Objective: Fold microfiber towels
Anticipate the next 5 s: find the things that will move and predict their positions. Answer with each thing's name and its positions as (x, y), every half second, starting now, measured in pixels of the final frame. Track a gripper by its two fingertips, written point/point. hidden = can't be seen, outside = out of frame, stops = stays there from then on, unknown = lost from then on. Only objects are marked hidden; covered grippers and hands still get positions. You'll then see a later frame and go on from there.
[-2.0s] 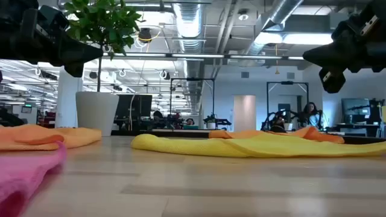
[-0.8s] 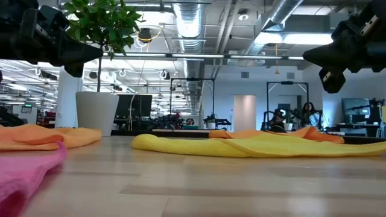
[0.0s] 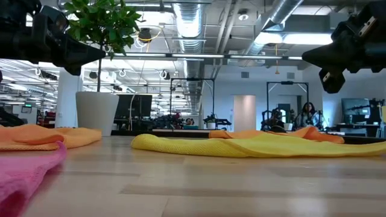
robot's left gripper: (105, 55)/(105, 55) (106, 56)/(106, 56) (107, 57)/(107, 57) (108, 48)/(108, 48) (122, 53)/(122, 53) (129, 63)/(129, 63) (129, 68)/(129, 68) (130, 69)/(130, 69) (130, 69)/(130, 69) (130, 69)/(130, 69) (140, 54)/(140, 54)
robot's right gripper: (303, 57)/(301, 60) (299, 51)/(298, 54) (300, 24)/(300, 24) (284, 39)/(284, 39) (277, 41)/(277, 42) (274, 69)/(282, 79) (274, 109)/(284, 114) (276, 127)/(285, 130) (274, 139)/(283, 141) (278, 141)/(279, 141) (278, 141)/(279, 141)

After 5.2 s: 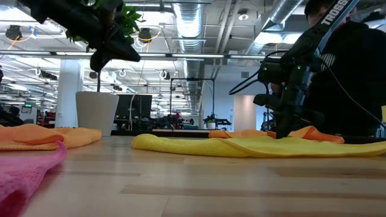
yellow microfiber towel: (263, 146) (263, 146) (263, 146) (263, 146) (263, 146) (263, 146) (263, 146) (256, 143) (248, 140) (236, 134) (233, 131)
robot's left gripper: (142, 59)/(142, 59) (152, 77)/(152, 77) (143, 88)/(148, 84) (138, 116)/(147, 112) (143, 137)/(151, 134) (141, 136)/(149, 135) (141, 141)/(149, 140) (143, 140)/(144, 140) (147, 124)/(147, 124) (143, 106)/(143, 106) (147, 106)/(147, 106)
robot's right gripper: (279, 141)/(279, 141) (279, 141)/(279, 141) (279, 141)/(279, 141) (279, 141)/(279, 141) (279, 141)/(279, 141) (278, 141)/(279, 141) (278, 141)/(278, 141) (278, 141)/(278, 141) (269, 124)/(269, 124) (266, 112)/(266, 112) (260, 108)/(260, 108)

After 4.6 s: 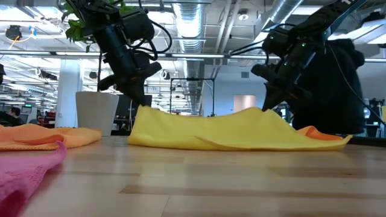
yellow microfiber towel: (233, 132) (233, 130) (235, 131) (240, 134) (244, 137) (245, 137) (246, 141) stops
robot's left gripper: (145, 105)/(145, 105) (148, 106)/(148, 106) (146, 103)/(146, 103) (140, 101)/(140, 101) (148, 110)/(148, 110) (148, 110)/(148, 110) (147, 114)/(151, 108) (152, 108)/(158, 101) (149, 128)/(155, 124) (145, 140)/(149, 136) (147, 134)/(147, 134)
robot's right gripper: (263, 110)/(263, 111) (259, 105)/(259, 105) (288, 114)/(288, 114) (304, 116)/(304, 116) (315, 114)/(315, 114) (319, 114)/(317, 115) (320, 111)/(315, 117) (308, 105)/(306, 113) (288, 88)/(286, 97) stops

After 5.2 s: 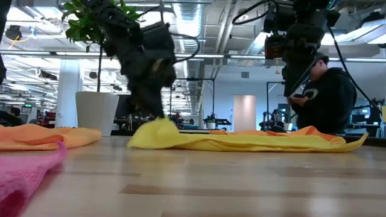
yellow microfiber towel: (244, 140) (258, 139) (277, 133) (296, 131) (298, 134) (299, 137) (300, 140) stops
robot's left gripper: (165, 117)/(165, 117) (201, 104)/(202, 104) (266, 99)/(266, 99) (307, 96)/(307, 96) (306, 99)/(306, 99) (309, 96)/(312, 93) (291, 99)/(299, 90) (253, 80)/(261, 73) (239, 62)/(247, 56) stops
robot's right gripper: (287, 90)/(286, 96) (290, 80)/(288, 85) (296, 71)/(293, 76) (305, 63)/(302, 68) (305, 64)/(302, 69) (305, 64)/(302, 69) (313, 67)/(310, 72) (327, 91)/(329, 97) (312, 116)/(317, 120) (309, 134)/(313, 138) (307, 136)/(309, 139)

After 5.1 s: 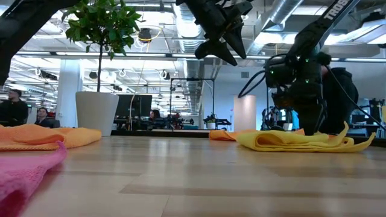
yellow microfiber towel: (300, 141) (309, 142) (325, 139) (343, 131) (357, 122) (354, 115) (363, 108) (371, 100) (385, 88) hidden hidden
robot's left gripper: (237, 64)/(245, 58) (237, 64)/(244, 58) (233, 60)/(240, 54) (226, 45)/(231, 39) (225, 46)/(229, 41) (222, 49)/(226, 45) (220, 51)/(225, 47) (220, 51)/(224, 47) (220, 51)/(225, 47) stops
robot's right gripper: (309, 139)/(311, 142) (321, 144)/(322, 146) (334, 127)/(334, 127) (357, 101)/(358, 101) (382, 82)/(382, 82) (350, 69)/(350, 69) (373, 42)/(374, 42) outside outside outside outside

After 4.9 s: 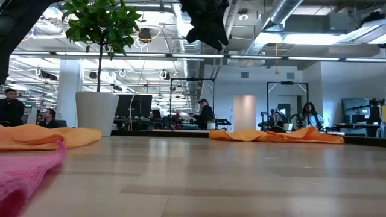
robot's left gripper: (222, 49)/(227, 44) (221, 50)/(225, 46) (219, 51)/(222, 48) (206, 57)/(210, 53) (217, 75)/(219, 73) (220, 98)/(222, 97) (215, 122)/(218, 121) (210, 124)/(212, 125) (213, 105)/(216, 104) (211, 80)/(215, 76) (207, 51)/(211, 46)
robot's right gripper: outside outside outside outside outside (364, 15)/(377, 40) (349, 17)/(360, 41) (342, 20)/(354, 43) (317, 39)/(325, 55) (295, 88)/(306, 94) (282, 123)/(291, 123)

